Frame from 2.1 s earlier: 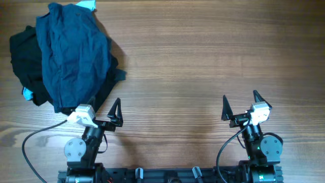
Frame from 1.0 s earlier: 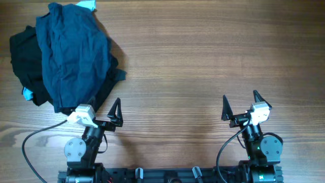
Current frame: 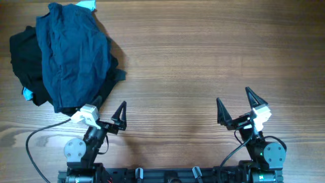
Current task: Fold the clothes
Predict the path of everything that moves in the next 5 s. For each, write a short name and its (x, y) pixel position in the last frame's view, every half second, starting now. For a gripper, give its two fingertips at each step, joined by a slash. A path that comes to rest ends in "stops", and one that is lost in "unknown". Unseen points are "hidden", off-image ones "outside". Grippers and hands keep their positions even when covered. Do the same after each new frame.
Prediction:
navy blue shorts: (74, 55) (74, 55) (74, 55) (74, 55) (74, 55) (76, 55) (84, 57) (90, 59) (90, 59) (90, 59) (94, 59)
robot's left gripper: (102, 96)/(124, 102) (99, 84)/(122, 85) (91, 68)/(116, 64) (64, 63)/(85, 47) (59, 59)/(76, 42) (82, 53)/(82, 53) (149, 47)/(149, 47) (174, 60)/(186, 59) (76, 41)/(99, 26) (67, 61)/(92, 47) (35, 77)/(59, 57)
robot's right gripper: (219, 99)/(244, 88) (213, 77)/(236, 63) (204, 45)/(220, 41) (206, 58)/(229, 57) (207, 61)/(232, 60) (206, 55)/(231, 54) (247, 13)/(272, 15) (257, 13)/(284, 17) (193, 21)/(212, 17) (135, 48)/(150, 38) (129, 50)/(144, 40)

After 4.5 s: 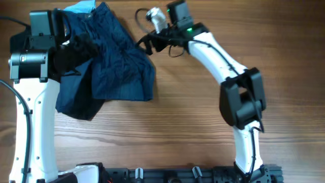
navy blue shorts: (90, 59) (94, 59) (98, 58) (144, 58) (183, 63) (183, 64) (183, 64) (183, 64) (192, 57) (202, 65) (202, 65)
robot's left gripper: (67, 61)/(92, 47) (35, 77)/(59, 57) (35, 77)/(59, 57) (57, 68)/(81, 51) (97, 58)/(124, 48) (111, 55)/(136, 49) (112, 54)/(137, 48) (112, 54)/(136, 48) (112, 53)/(136, 47) (113, 53)/(137, 47) (121, 62)/(145, 56)
robot's right gripper: (135, 48)/(150, 38) (129, 50)/(144, 40) (134, 55)/(134, 55) (207, 32)/(207, 32) (240, 42)/(241, 42) (237, 45)/(257, 53) (219, 38)/(219, 38) (215, 53)/(215, 53) (215, 26)/(215, 26) (212, 29)/(233, 34) (250, 48)/(270, 58)

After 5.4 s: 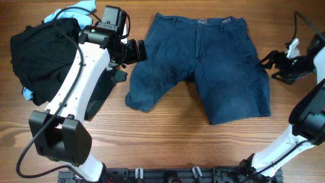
navy blue shorts: (202, 65) (202, 64) (175, 61) (166, 62) (162, 63) (162, 63) (162, 63) (159, 65) (153, 71) stops
robot's left gripper: (121, 62)/(145, 56) (120, 62)/(143, 55) (92, 56)/(116, 45) (92, 56)/(116, 45) (141, 54)/(166, 53) (174, 53)/(190, 63) (175, 66)/(175, 66) (152, 79)/(152, 79) (120, 71)/(120, 71) (118, 86)/(118, 86) (122, 80)/(122, 80)
robot's right gripper: (258, 65)/(271, 76) (250, 71)/(250, 71) (183, 51)/(183, 51) (146, 53)/(164, 54) (202, 42)/(218, 51) (207, 47)/(226, 55) (217, 46)/(235, 54) (211, 46)/(226, 51) (198, 45)/(215, 49) (192, 46)/(205, 49) (191, 49)/(191, 49)

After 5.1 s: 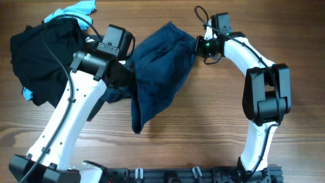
navy blue shorts: (152, 73) (183, 75) (185, 68) (184, 67) (183, 67) (181, 68) (184, 68) (198, 68) stops
robot's left gripper: (126, 78)/(126, 78) (140, 82)/(140, 82) (139, 52)/(139, 52) (119, 53)/(136, 49) (136, 47)/(153, 44) (165, 64)/(165, 64) (167, 78)/(167, 78) (165, 78)/(165, 78) (144, 67)/(144, 67) (169, 62)/(169, 62) (192, 91)/(192, 91)
robot's right gripper: (195, 51)/(195, 51) (239, 62)/(239, 62) (243, 67)/(243, 67) (234, 59)/(239, 62) (240, 37)/(246, 39) (192, 61)/(192, 61) (220, 71)/(220, 71) (230, 65)/(230, 66) (240, 39)/(256, 48) (242, 44)/(259, 53) (242, 45)/(259, 54)

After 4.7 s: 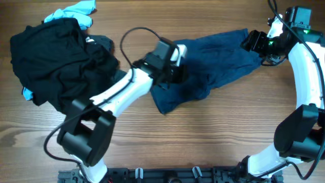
navy blue shorts: (198, 67) (197, 66) (196, 64) (195, 62) (194, 62) (188, 63) (178, 67) (176, 71) (173, 75) (171, 78) (171, 78)
robot's left gripper: (188, 75)/(188, 75) (188, 94)/(188, 94) (158, 67)/(159, 67) (147, 57)/(150, 57) (151, 59)/(153, 58) (151, 59)/(153, 59) (154, 61)/(155, 60) (142, 67)/(150, 62) (100, 55)/(103, 45) (100, 55)/(103, 46) (106, 54)/(107, 52)
robot's right gripper: (242, 45)/(259, 54) (242, 45)/(259, 54) (241, 47)/(258, 57) (246, 48)/(265, 60) (247, 58)/(262, 69) (248, 56)/(248, 56) (182, 50)/(182, 50) (173, 56)/(173, 56) (155, 76)/(155, 76) (134, 92)/(148, 80) (162, 72)/(162, 72)

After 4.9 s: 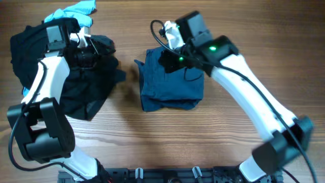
navy blue shorts: (171, 78) (171, 78) (171, 78) (171, 78) (172, 78) (175, 78) (177, 78) (177, 79) (177, 79) (177, 80) (191, 83)
robot's left gripper: (112, 54)/(114, 50) (100, 55)/(101, 53) (121, 59)/(123, 57) (135, 68)/(137, 67) (150, 75)/(152, 75) (158, 83)/(158, 83) (159, 83)/(159, 83) (159, 83)/(159, 83) (149, 81)/(160, 78) (137, 82)/(149, 77) (161, 79)/(171, 76)
robot's right gripper: (160, 62)/(160, 62) (163, 103)/(163, 103) (160, 94)/(164, 94) (193, 63)/(213, 68) (189, 70)/(208, 75) (199, 66)/(205, 68) (196, 87)/(196, 87) (195, 90)/(195, 90) (195, 70)/(207, 75) (207, 63)/(226, 66) (211, 61)/(231, 61)

